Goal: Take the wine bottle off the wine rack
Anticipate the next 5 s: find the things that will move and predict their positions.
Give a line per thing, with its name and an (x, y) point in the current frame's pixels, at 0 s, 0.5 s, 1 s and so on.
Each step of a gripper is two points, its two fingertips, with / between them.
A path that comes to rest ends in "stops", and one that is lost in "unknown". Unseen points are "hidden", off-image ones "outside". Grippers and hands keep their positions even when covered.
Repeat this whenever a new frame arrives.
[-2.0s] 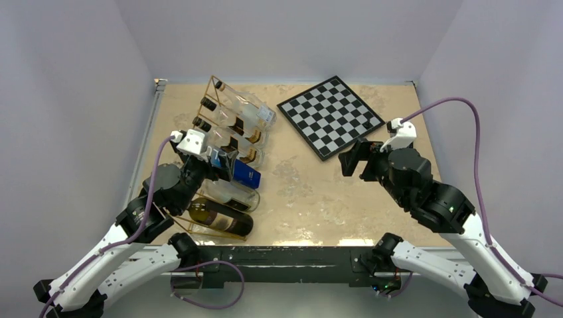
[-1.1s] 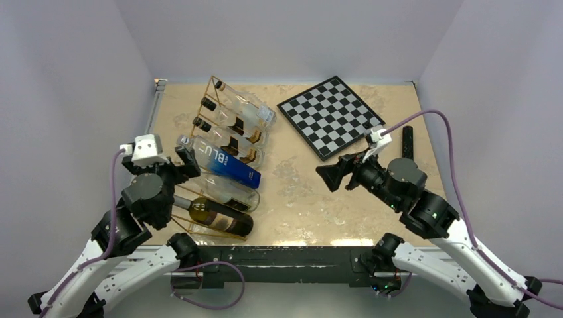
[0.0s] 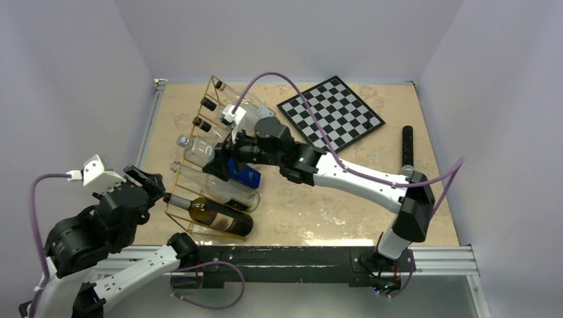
dark green wine bottle: (216, 216) (216, 216) (216, 216) (217, 215) (220, 214) (248, 198) (320, 165) (362, 142) (380, 134) (386, 134) (390, 133)
robot's left gripper: (142, 185)/(159, 173) (122, 187)/(140, 176) (112, 186)/(131, 178) (122, 182)/(143, 176) (131, 179)/(155, 174) (153, 161)/(183, 159) (176, 161)/(206, 164) stops
robot's right gripper: (203, 170)/(214, 153) (174, 210)/(180, 189) (172, 215)/(177, 195) (174, 204)/(176, 197) (181, 203)/(183, 195) (211, 178)/(215, 169) (310, 130)/(317, 127) (373, 105)/(380, 106) (390, 98)/(398, 99) (395, 98)/(408, 101) (397, 88)/(422, 95)

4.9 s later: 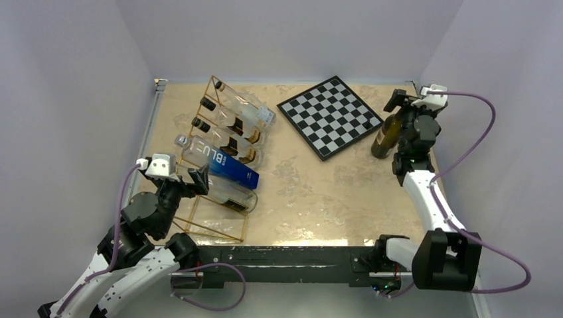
clear glass wine bottle: (223, 190) (223, 190) (223, 190) (223, 190) (223, 190) (223, 190) (223, 190) (223, 190) (219, 188) (223, 188) (248, 194)
robot's left gripper: (176, 160)/(207, 163) (174, 160)/(204, 162) (158, 162)/(183, 154) (163, 174)/(178, 161) (179, 174)/(191, 159) (180, 180)/(190, 166) (183, 177)/(189, 167) (184, 176)/(190, 166) (180, 175)/(186, 166) (192, 170)/(202, 165) (234, 171)/(242, 173)
robot's right gripper: (396, 89)/(421, 96) (385, 105)/(409, 110) (349, 129)/(370, 126) (341, 137)/(361, 133) (341, 140)/(361, 136) (342, 141)/(362, 137) (344, 142)/(364, 137) (344, 145)/(368, 138) (344, 145)/(369, 139) (346, 146)/(370, 140) (348, 149)/(373, 143)

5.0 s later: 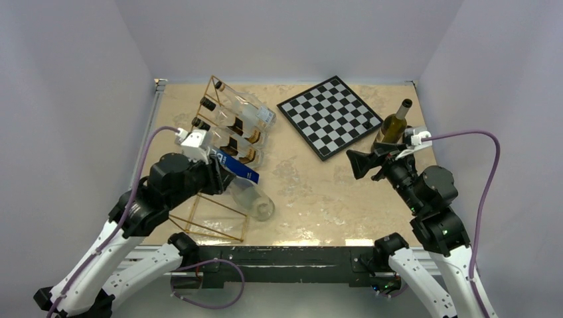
clear glass wine bottle: (247, 194) (276, 192) (306, 179) (343, 166) (359, 161) stops
robot's left gripper: (227, 171)/(235, 172) (270, 168)/(277, 174) (309, 148)/(315, 155) (348, 134)/(354, 141) (370, 129)/(375, 136) (373, 117)/(385, 133) (353, 99)/(373, 117) (250, 101)/(278, 102) (189, 140)/(212, 127) (178, 151)/(197, 131) (191, 143)/(207, 123)
robot's right gripper: (348, 149)/(373, 142) (348, 152)/(372, 144) (354, 154)/(379, 147) (367, 153)/(394, 146) (374, 153)/(401, 146) (374, 152)/(402, 146) (373, 152)/(401, 146) (365, 153)/(392, 146) stops

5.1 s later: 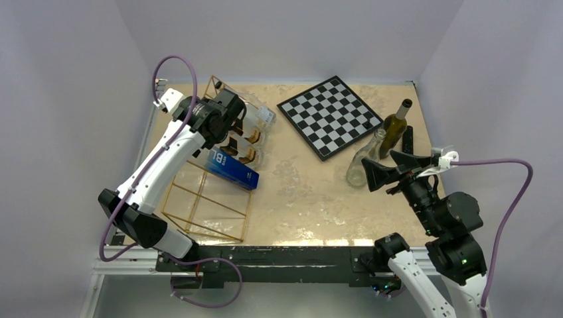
blue square bottle: (221, 162) (221, 162) (221, 162) (221, 162) (213, 159) (201, 154) stops
robot's left gripper: (190, 144)/(205, 123) (186, 149)/(201, 128) (187, 154)/(202, 135) (190, 153)/(202, 136) (188, 158)/(199, 140) (188, 156)/(199, 139) (191, 153)/(205, 137) (190, 150)/(206, 135) (189, 146)/(208, 134) stops

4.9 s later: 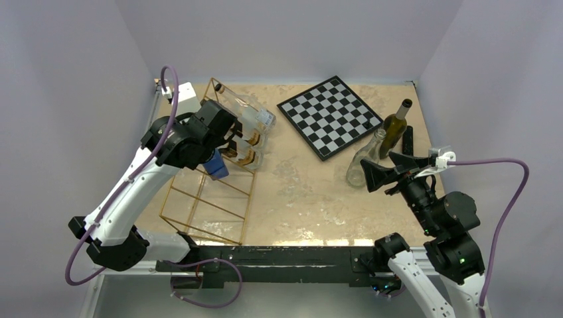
blue square bottle: (204, 151) (203, 150) (205, 147) (208, 149) (221, 159) (274, 165) (322, 172) (336, 159) (338, 154) stops
robot's left gripper: (189, 142)/(211, 133) (187, 141)/(208, 131) (184, 137)/(205, 126) (182, 136)/(204, 125) (197, 144)/(219, 140) (257, 140)/(274, 149) (316, 146)/(330, 161) (334, 133)/(348, 147) (334, 130)/(348, 142) (339, 117)/(357, 132) (322, 98)/(347, 114)
robot's right gripper: (362, 157)/(387, 150) (360, 157)/(385, 151) (360, 157)/(386, 151) (360, 157)/(386, 151) (362, 156)/(387, 150) (369, 156)/(396, 149) (381, 159)/(409, 149) (383, 163)/(411, 154) stops

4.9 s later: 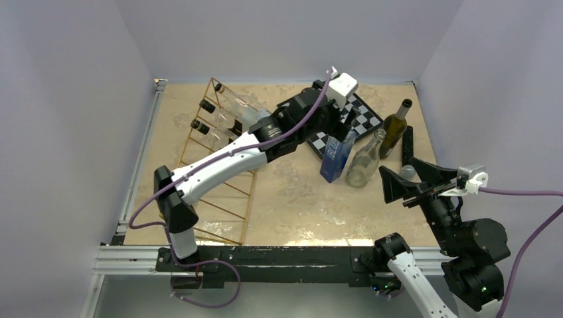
clear bottle with black and gold label: (229, 147) (229, 147) (229, 147) (229, 147) (229, 147) (229, 147) (229, 147) (227, 146) (222, 143) (223, 139) (227, 135)
robot's left gripper: (330, 103)/(352, 120) (211, 84)/(238, 74) (191, 122)/(204, 109) (194, 129)/(204, 119) (199, 132)/(207, 122) (199, 134)/(206, 124) (201, 132)/(205, 126) (202, 131)/(206, 124) (206, 126)/(211, 120) (207, 120)/(213, 114) (206, 112)/(213, 106)

